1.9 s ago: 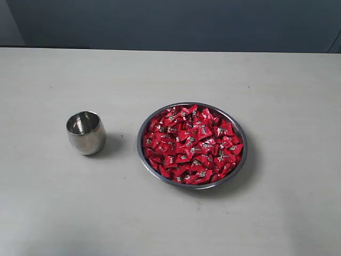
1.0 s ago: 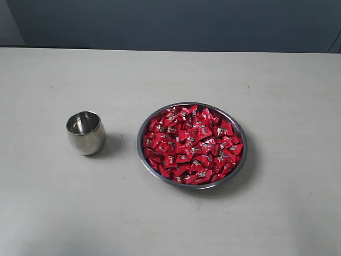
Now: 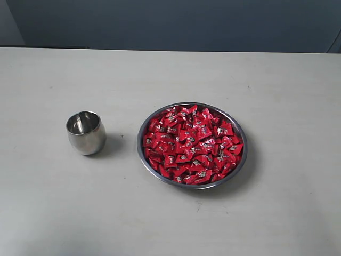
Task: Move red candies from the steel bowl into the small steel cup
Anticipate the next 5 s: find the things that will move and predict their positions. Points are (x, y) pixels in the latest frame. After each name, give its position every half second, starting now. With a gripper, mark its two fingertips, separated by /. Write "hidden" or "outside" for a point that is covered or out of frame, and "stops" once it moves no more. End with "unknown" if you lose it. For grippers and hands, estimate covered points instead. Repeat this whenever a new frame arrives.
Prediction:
robot's right gripper: outside outside outside outside outside (301, 35)/(302, 35) (225, 104)/(225, 104) (223, 105)/(225, 105) (214, 121)/(225, 119) (206, 129)/(216, 129) (193, 134)/(203, 133)

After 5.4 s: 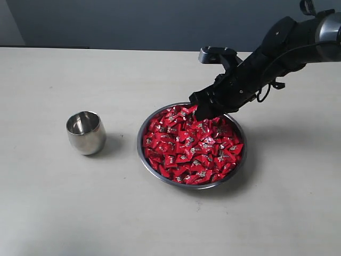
red wrapped candy: (203, 131) (203, 131) hidden hidden hidden hidden hidden (116, 70) hidden hidden hidden
robot's right gripper: (195, 119)/(206, 117) (196, 128)/(206, 124) (199, 126)/(210, 121) (193, 140)/(204, 135) (195, 136)/(200, 134) (194, 111)/(199, 109) (178, 82)/(183, 80) (115, 73)/(120, 70) (79, 111)/(85, 107) (82, 119)/(87, 114) (79, 121)/(91, 112)

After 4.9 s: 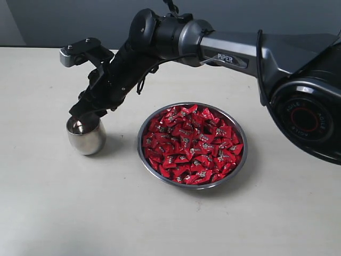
robot's right gripper: (79, 121)/(91, 112) (83, 105)/(83, 104) (122, 58)/(122, 58) (221, 90)/(221, 90) (207, 104)/(207, 104) (198, 119)/(198, 119) (195, 123)/(208, 115) (194, 121)/(207, 113) (195, 129)/(207, 121) (201, 126)/(201, 126) (201, 119)/(201, 119)

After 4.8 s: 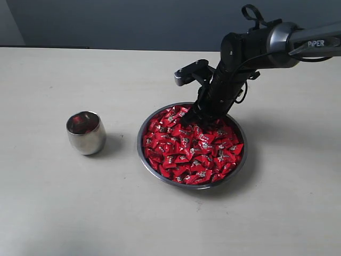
red wrapped candy: hidden hidden (132, 46) (84, 78) (77, 113) hidden hidden hidden hidden hidden hidden
robot's right gripper: (201, 127)/(202, 127) (200, 111)/(201, 111) (150, 60)/(151, 60) (86, 90)/(86, 90) (86, 116)/(87, 116) (84, 125)/(94, 115) (83, 121)/(93, 113) (103, 63)/(103, 63) (139, 28)/(139, 28) (204, 79)/(204, 79) (198, 113)/(198, 113)

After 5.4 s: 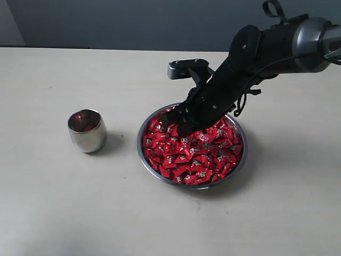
red wrapped candy: (185, 141) (185, 141) (185, 141) (184, 145) (184, 143) (177, 119) (139, 89) (91, 92) (82, 112) (81, 117) (81, 120)
robot's right gripper: (180, 135)/(180, 135) (181, 131)/(181, 131) (174, 137)/(190, 130) (175, 149)/(191, 143) (183, 146)/(186, 145) (176, 114)/(176, 113) (129, 73)/(130, 72) (78, 87)/(78, 87) (73, 107)/(73, 107) (70, 110)/(75, 107) (86, 92)/(86, 91)

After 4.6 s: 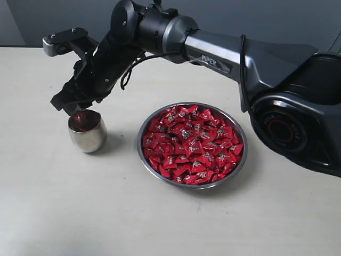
robot's right gripper: (65, 112)/(79, 104) (86, 77)/(86, 77) (104, 54)/(104, 54) (146, 46)/(146, 46) (213, 101)/(213, 101) (196, 134)/(196, 134) (202, 143)/(202, 143) (195, 142)/(195, 142) (190, 143)/(190, 143) (192, 148)/(190, 136) (194, 157)/(191, 142)

